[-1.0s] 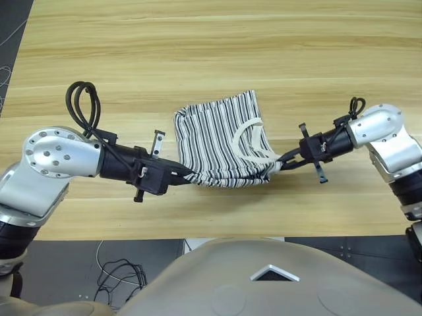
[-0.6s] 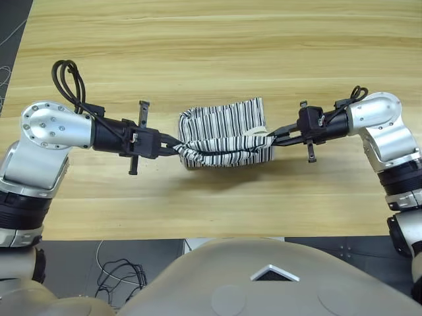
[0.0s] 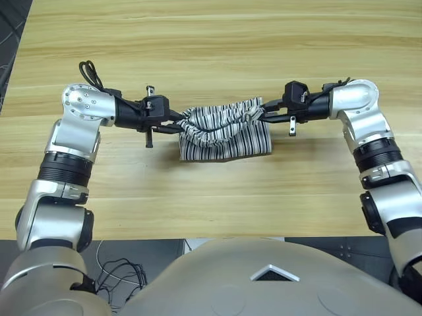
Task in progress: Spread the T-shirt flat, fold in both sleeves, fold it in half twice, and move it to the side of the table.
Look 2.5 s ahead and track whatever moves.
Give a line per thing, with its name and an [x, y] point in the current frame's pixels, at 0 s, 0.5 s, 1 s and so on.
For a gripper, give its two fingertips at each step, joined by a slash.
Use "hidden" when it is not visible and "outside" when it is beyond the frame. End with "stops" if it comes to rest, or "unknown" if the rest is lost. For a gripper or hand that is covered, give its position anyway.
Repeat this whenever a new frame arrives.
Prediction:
black and white striped garment: [224, 131] [223, 129] [223, 128] [230, 113] [386, 95] [390, 94]
left gripper: [187, 117]/[186, 130] [147, 80]/[156, 97] [171, 83]/[176, 104] [198, 98]/[201, 121] [166, 39]/[183, 53] [101, 9]/[126, 10]
right gripper: [258, 107]/[258, 118] [252, 54]/[245, 77] [218, 101]/[217, 124] [233, 95]/[226, 113] [392, 80]/[383, 91] [332, 0]/[307, 0]

